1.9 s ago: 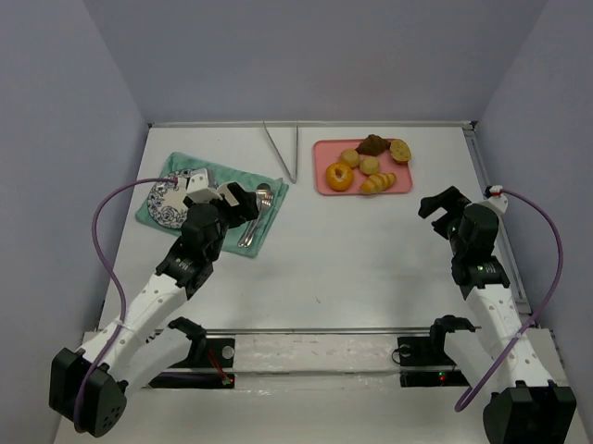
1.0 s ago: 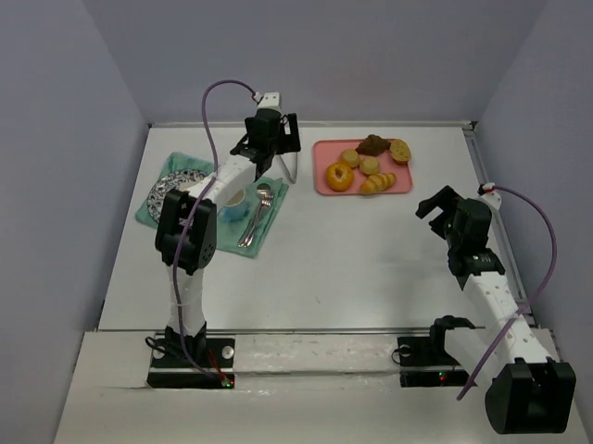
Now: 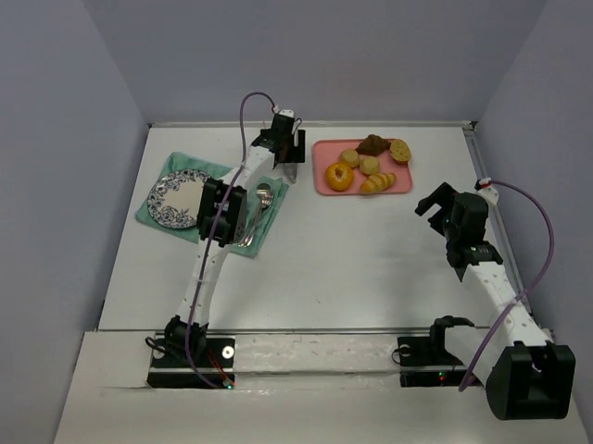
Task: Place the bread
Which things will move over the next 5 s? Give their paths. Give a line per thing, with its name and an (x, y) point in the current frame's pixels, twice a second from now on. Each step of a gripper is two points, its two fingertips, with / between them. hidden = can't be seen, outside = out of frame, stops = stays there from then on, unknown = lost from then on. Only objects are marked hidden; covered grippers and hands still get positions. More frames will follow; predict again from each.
metal tongs: (286, 153) (285, 152) (283, 150) (280, 126) (294, 149) (311, 183) (318, 181) (317, 186) (318, 190) (316, 189) (292, 154)
orange bagel: (339, 177) (339, 177) (339, 177) (339, 177) (339, 177) (339, 177) (339, 177) (339, 177) (341, 177) (342, 178) (321, 131)
robot's left gripper: (275, 158)/(299, 158) (271, 155)/(295, 155) (278, 156)/(287, 157) (282, 125)/(286, 125) (298, 165)/(306, 166) (298, 187)/(315, 190) (309, 185)/(323, 187) (309, 188)/(323, 190) (310, 197)/(321, 199) (311, 197)/(319, 198) (300, 158)/(308, 159)

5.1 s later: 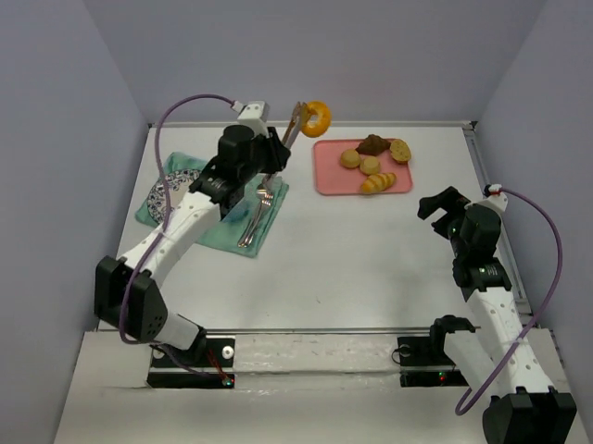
metal tongs: (285, 145) (181, 196) (175, 209) (185, 198) (208, 166) (262, 171) (316, 176) (332, 177) (333, 173) (322, 167) (226, 165)
orange bagel: (315, 118) (178, 165) (163, 191) (165, 198) hidden hidden (165, 200) stops
small round bun: (349, 158) (349, 158) (349, 158) (349, 158) (349, 158) (349, 158) (349, 158) (350, 157) (350, 156) (343, 145) (222, 131)
robot's left gripper: (278, 151)/(286, 151) (180, 199)/(186, 194) (165, 218)/(172, 211) (166, 222)/(179, 209) (195, 181)/(208, 174) (302, 168)/(318, 173) (311, 176)/(327, 184) (318, 181)/(333, 190) (325, 177)/(335, 183) (318, 170)/(329, 175) (225, 172)/(238, 168)

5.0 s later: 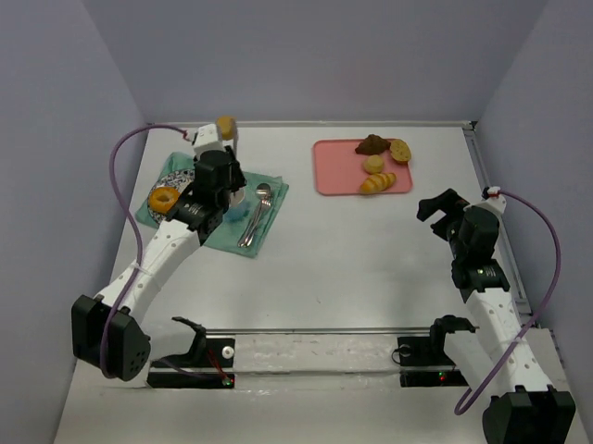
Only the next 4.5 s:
metal tongs: (228, 161) (205, 205) (204, 205) (205, 187) (276, 144) (294, 144) (294, 148) (294, 156) stops
small round bun: (225, 127) (192, 177) hidden hidden (195, 191) stops
robot's left gripper: (225, 172)/(237, 169) (197, 211)/(209, 203) (194, 215)/(211, 204) (198, 198)/(213, 190) (269, 143)/(286, 143) (290, 151)/(303, 149) (283, 153)/(302, 148) (280, 150)/(305, 144) (252, 177)/(282, 173) unknown

